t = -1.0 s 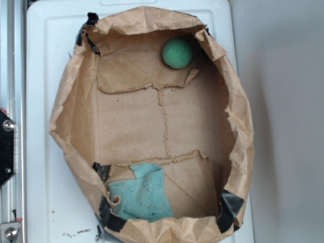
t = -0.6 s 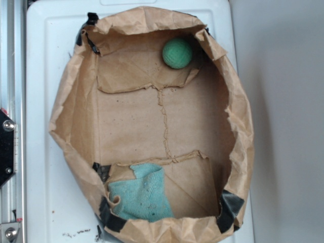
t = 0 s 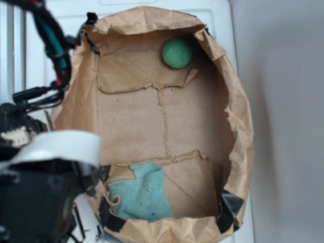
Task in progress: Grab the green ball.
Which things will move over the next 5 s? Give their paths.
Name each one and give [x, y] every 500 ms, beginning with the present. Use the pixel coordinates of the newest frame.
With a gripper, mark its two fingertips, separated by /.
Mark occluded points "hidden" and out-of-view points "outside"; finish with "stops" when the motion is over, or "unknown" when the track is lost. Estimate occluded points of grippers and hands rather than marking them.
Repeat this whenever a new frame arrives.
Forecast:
black robot gripper: [81, 223]/[53, 137] [117, 214]/[85, 135] [154, 210]/[124, 134] [183, 179]/[154, 108] [190, 155]/[163, 86] [190, 153]/[164, 85] [191, 146]/[164, 78] [182, 130]/[155, 61] [189, 111]/[163, 45] [188, 109]/[161, 44] [173, 98]/[148, 33]

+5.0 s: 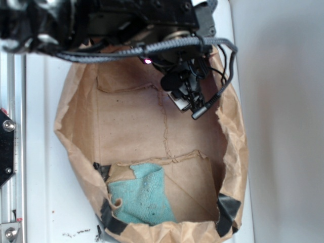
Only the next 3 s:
green ball: hidden hidden hidden hidden hidden [154, 71] [131, 76]
black robot gripper: [173, 98]/[148, 33] [180, 87]/[155, 26] [186, 80]/[163, 24] [185, 78]/[166, 31] [179, 79]/[164, 43] [160, 86]/[148, 57] [137, 93]/[124, 60]

